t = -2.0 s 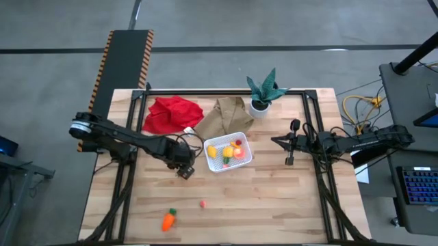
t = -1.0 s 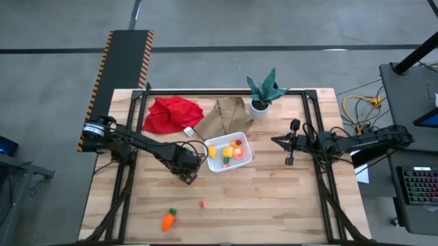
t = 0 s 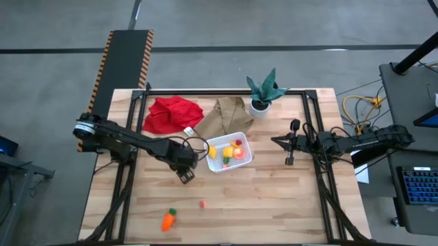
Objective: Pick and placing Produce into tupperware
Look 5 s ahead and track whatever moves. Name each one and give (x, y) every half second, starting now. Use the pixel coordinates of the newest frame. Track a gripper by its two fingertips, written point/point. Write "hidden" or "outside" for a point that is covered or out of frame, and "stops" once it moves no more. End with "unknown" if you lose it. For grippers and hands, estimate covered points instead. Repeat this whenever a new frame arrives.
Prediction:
red toy strawberry: hidden (202, 150) (216, 142) (221, 146) (220, 148) hidden (220, 148) stops
robot's left gripper: (185, 167)/(187, 171) (204, 146)/(205, 150) (217, 140)/(218, 144) (221, 142)/(222, 147) (222, 138)/(223, 146) (217, 145)/(216, 155) (218, 171)/(217, 181) (208, 190)/(206, 201) (206, 192)/(203, 202) (207, 200)/(204, 210) (208, 201)/(205, 211)

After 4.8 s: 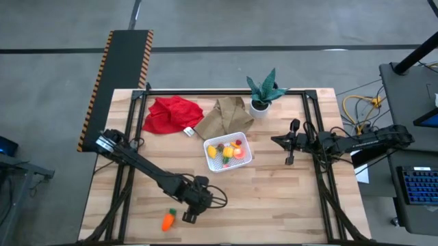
robot's left gripper: (208, 201)/(205, 210) (208, 201)/(206, 211) (209, 202)/(206, 212) (208, 203)/(206, 209) (205, 204)/(204, 208) (205, 190)/(204, 194) (214, 166)/(213, 170) (220, 155)/(219, 158) (221, 154)/(220, 160) (212, 150)/(210, 160) (185, 176)/(187, 187)

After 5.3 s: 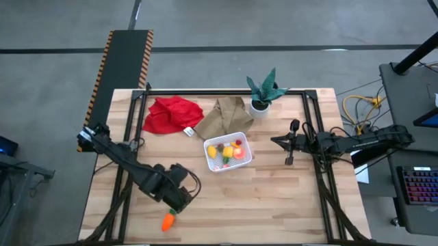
robot's left gripper: (176, 183)/(183, 191) (174, 196)/(183, 202) (173, 199)/(183, 208) (172, 220)/(184, 228) (165, 221)/(178, 228) (162, 219)/(173, 226) (166, 221)/(177, 228) (167, 223)/(172, 227) (166, 219)/(171, 223) (187, 181)/(192, 185) (215, 146)/(219, 151)

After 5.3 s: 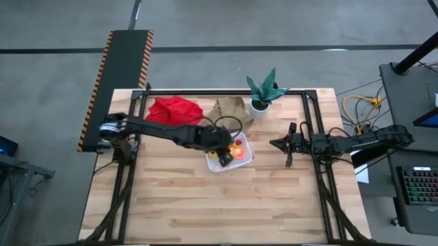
orange toy carrot: (229, 148) (231, 152) (233, 157) (235, 162) stops
robot's left gripper: (227, 143)/(230, 148) (238, 149)/(241, 158) (252, 141)/(252, 151) (224, 128)/(224, 129) (175, 123)/(175, 123) (164, 126)/(164, 126) (167, 135)/(167, 135) (172, 143)/(172, 143) stops
robot's right gripper: (269, 142)/(269, 142) (269, 143)/(269, 143) (270, 139)/(270, 139) (271, 138)/(271, 138) (271, 138)/(271, 138) (271, 138)/(271, 138) (271, 138)/(271, 138) (271, 138)/(271, 138) (271, 137)/(271, 137) (278, 138)/(278, 138) (277, 141)/(277, 141)

